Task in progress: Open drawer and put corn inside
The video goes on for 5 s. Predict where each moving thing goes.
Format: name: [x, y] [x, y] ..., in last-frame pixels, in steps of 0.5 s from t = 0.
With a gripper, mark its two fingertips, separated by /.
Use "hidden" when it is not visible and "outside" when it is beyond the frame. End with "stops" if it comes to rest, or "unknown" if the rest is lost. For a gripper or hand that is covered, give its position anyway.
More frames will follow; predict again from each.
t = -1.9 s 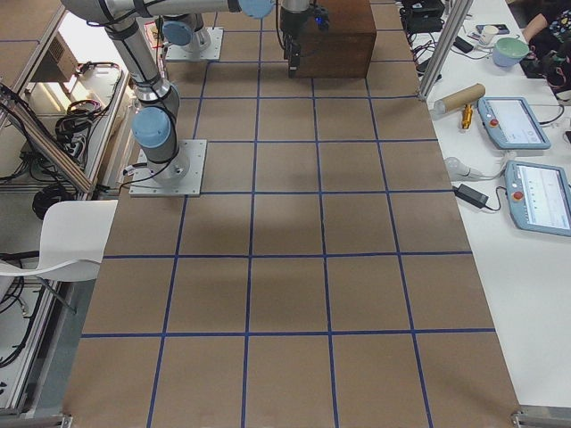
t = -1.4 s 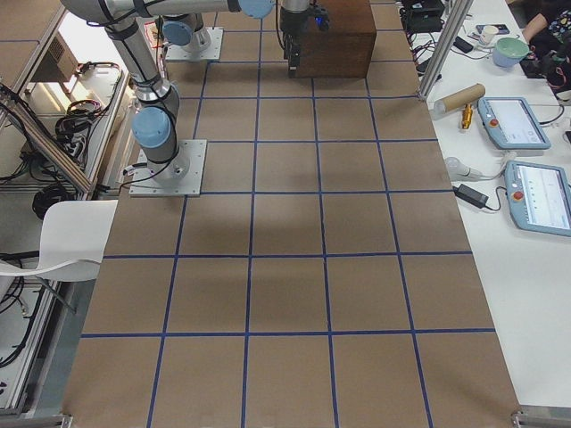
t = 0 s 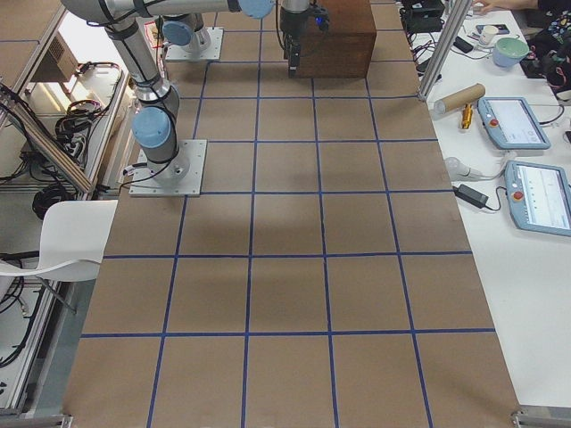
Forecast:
robot's left gripper: outside outside outside outside outside outside outside outside/[318, 4] [321, 4]/[323, 6] [322, 7]/[323, 10] [322, 13]/[323, 15]

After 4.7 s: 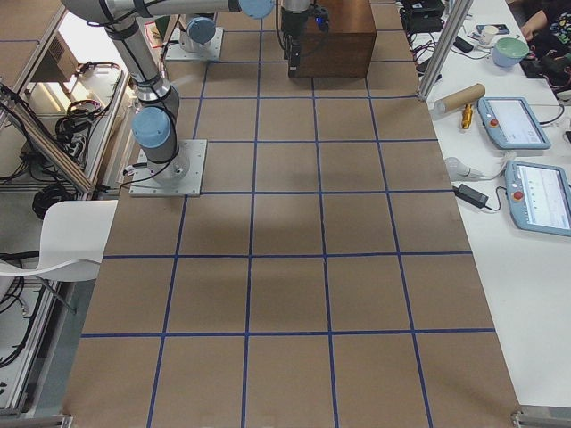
robot's left gripper: [322, 9]/[323, 12] [322, 13]/[323, 16] [322, 12]/[323, 15] [321, 10]/[323, 13] [319, 8]/[321, 11] [318, 6]/[320, 9] [316, 3]/[319, 6] [315, 2]/[318, 4] outside/[315, 1] outside/[315, 0] outside

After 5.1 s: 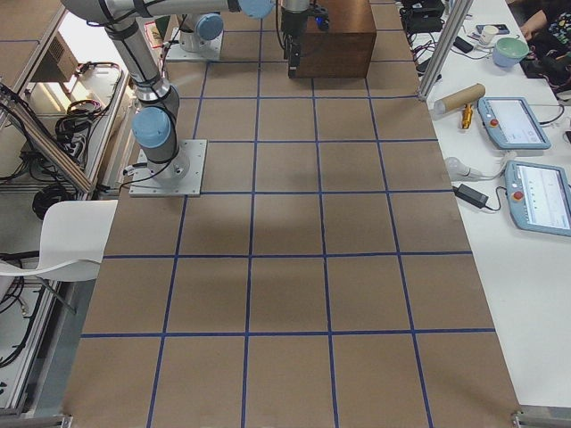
robot's left gripper: outside outside outside outside/[307, 2] outside/[306, 7] [303, 2]/[305, 9] [303, 3]/[305, 11] [304, 3]/[306, 11] [305, 6]/[306, 10] [305, 6]/[306, 10] [308, 1]/[308, 2]

